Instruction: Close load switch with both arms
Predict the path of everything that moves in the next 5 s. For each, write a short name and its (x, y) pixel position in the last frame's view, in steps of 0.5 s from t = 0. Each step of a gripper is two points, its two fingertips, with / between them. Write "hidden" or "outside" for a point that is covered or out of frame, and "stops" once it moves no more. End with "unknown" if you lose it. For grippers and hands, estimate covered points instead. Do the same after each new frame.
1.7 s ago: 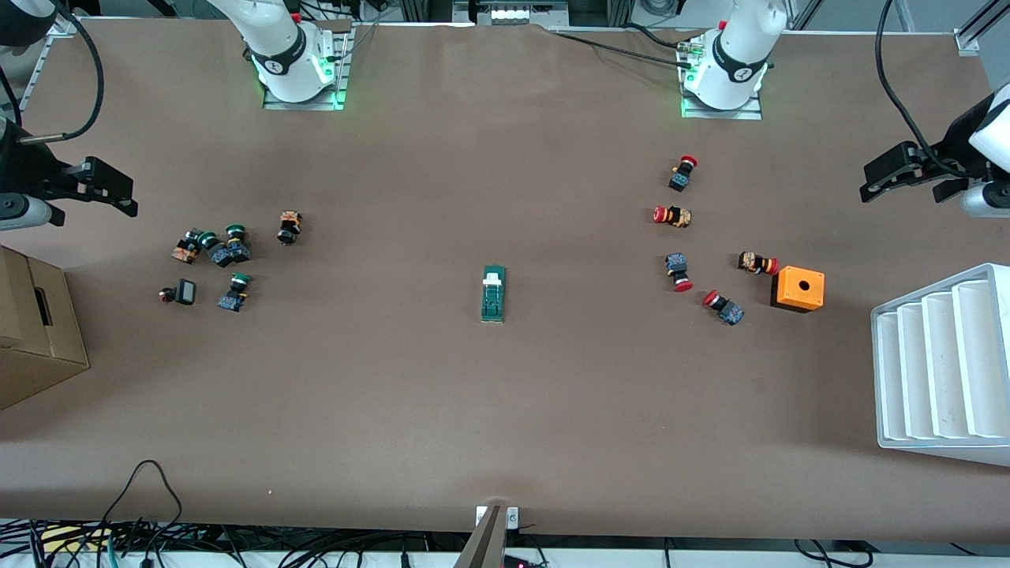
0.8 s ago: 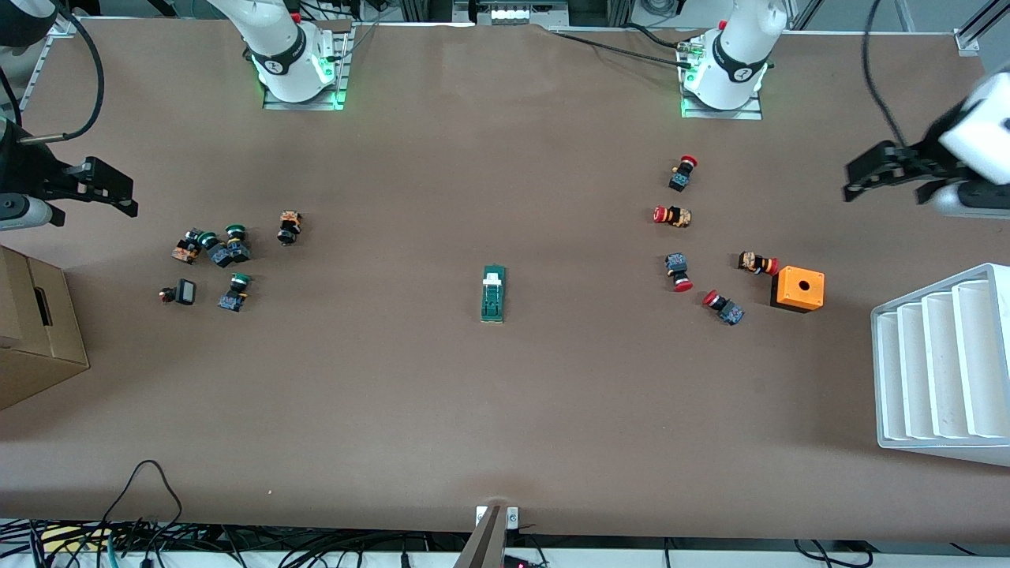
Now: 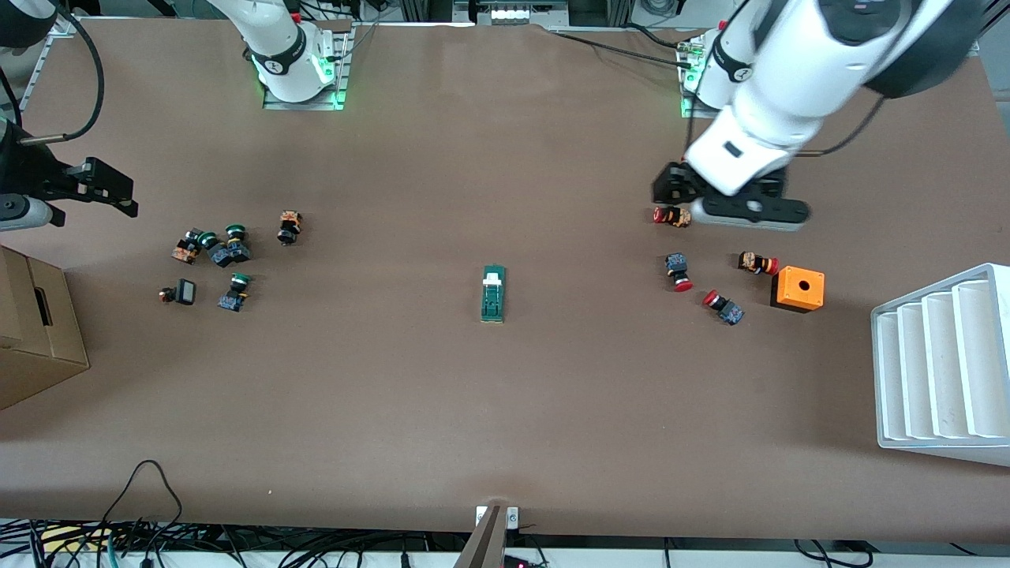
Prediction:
robot's left gripper: (661, 213)/(720, 219) (573, 211)/(626, 217) (538, 213)/(588, 220) (514, 224)/(562, 229) (502, 236)/(547, 239) (490, 235)/(533, 239) (475, 243)/(517, 246) (476, 257)/(517, 259) (475, 263)/(515, 264) (476, 271)/(515, 272) (474, 273)/(514, 276)
robot's right gripper: (66, 221)/(133, 212) (66, 221)/(133, 213) (63, 221)/(130, 213) (63, 221)/(130, 213) (63, 221)/(130, 213) (63, 221)/(130, 213) (63, 221)/(130, 213) (63, 221)/(130, 213) (72, 226)/(137, 218) (112, 253)/(170, 240) (162, 284)/(210, 283)

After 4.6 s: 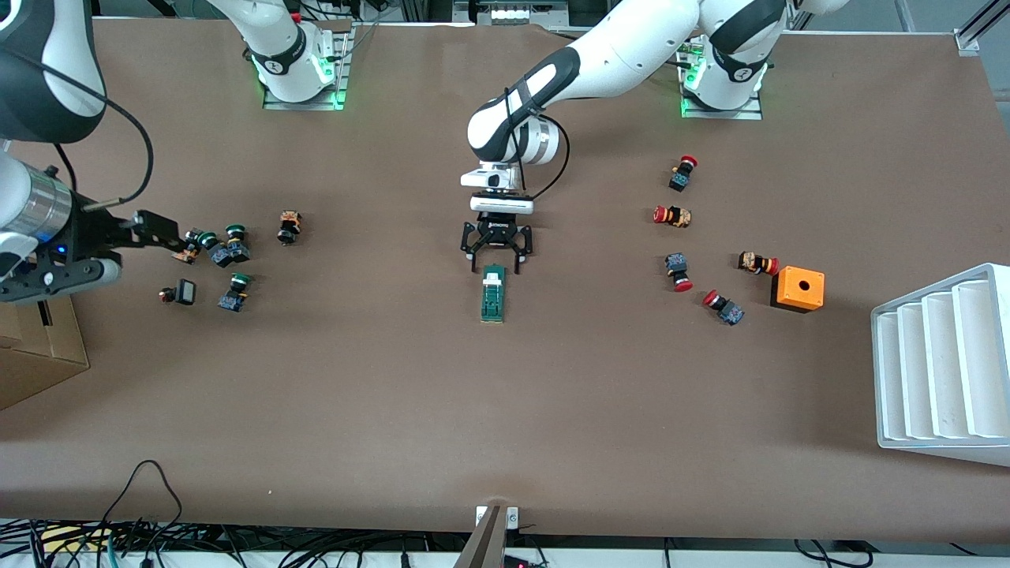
robot's right gripper: (122, 261)/(179, 247) (185, 289)/(230, 294) (294, 299)/(327, 325) (396, 289)/(416, 328) (465, 267)/(480, 300) (476, 273)/(484, 293) (483, 271)/(491, 291) (490, 268)/(498, 288) (489, 265)/(495, 285) (489, 269)/(496, 289) (492, 273)/(497, 291)

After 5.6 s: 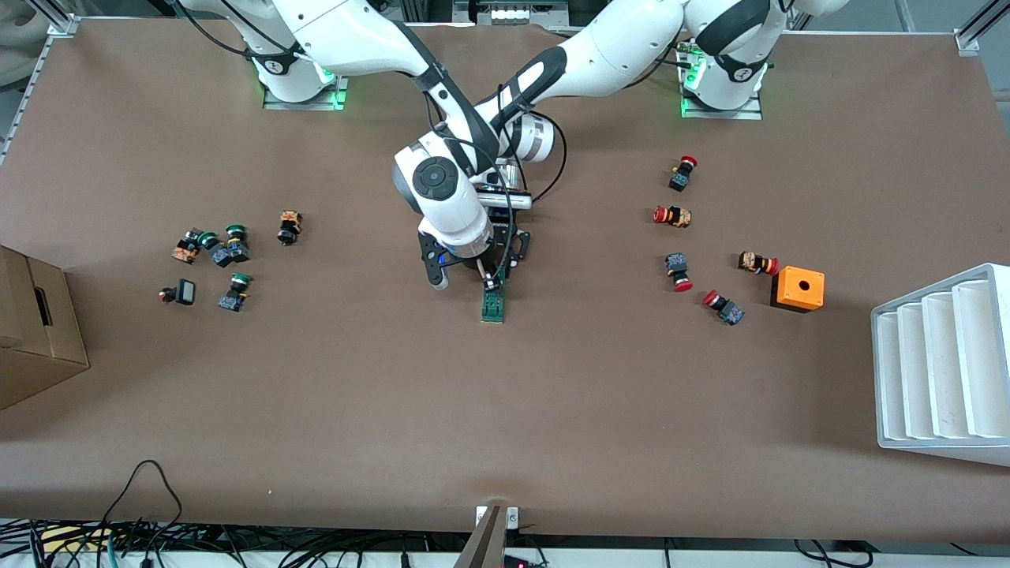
robot's right gripper: (493, 274)/(497, 288) (493, 279)/(497, 293) (493, 282)/(497, 293) (492, 290)/(494, 299) (490, 292)/(492, 300) (489, 296)/(491, 304) (489, 299)/(491, 308) (488, 311)/(490, 322) (488, 315)/(490, 326) (443, 309)/(454, 346) (327, 291)/(357, 325)

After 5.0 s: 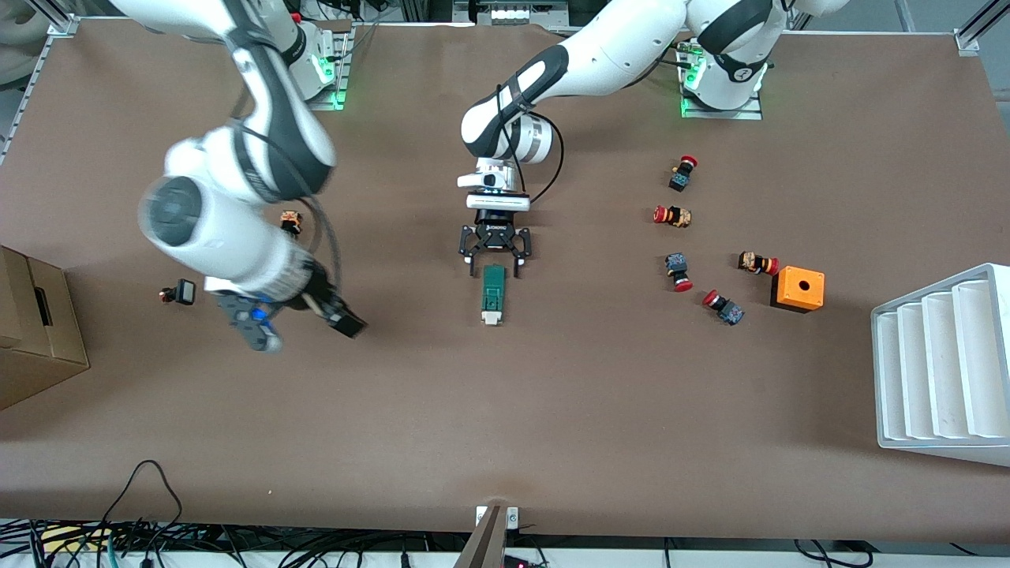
robot's left gripper: (474, 277)/(514, 278) (466, 262)/(510, 258) (502, 261)/(549, 254) (578, 231)/(629, 223) (647, 219)/(703, 218) (732, 243)/(789, 248) (810, 270)/(868, 277) (851, 269)/(915, 273) (848, 255)/(909, 259) (852, 241)/(916, 246) (880, 224)/(950, 230)
robot's right gripper: (325, 291)/(356, 324) (194, 255)/(242, 266) (117, 237)/(172, 229) (115, 239)/(170, 229) (109, 243)/(166, 228) (101, 249)/(159, 233) (105, 253)/(164, 237) stops

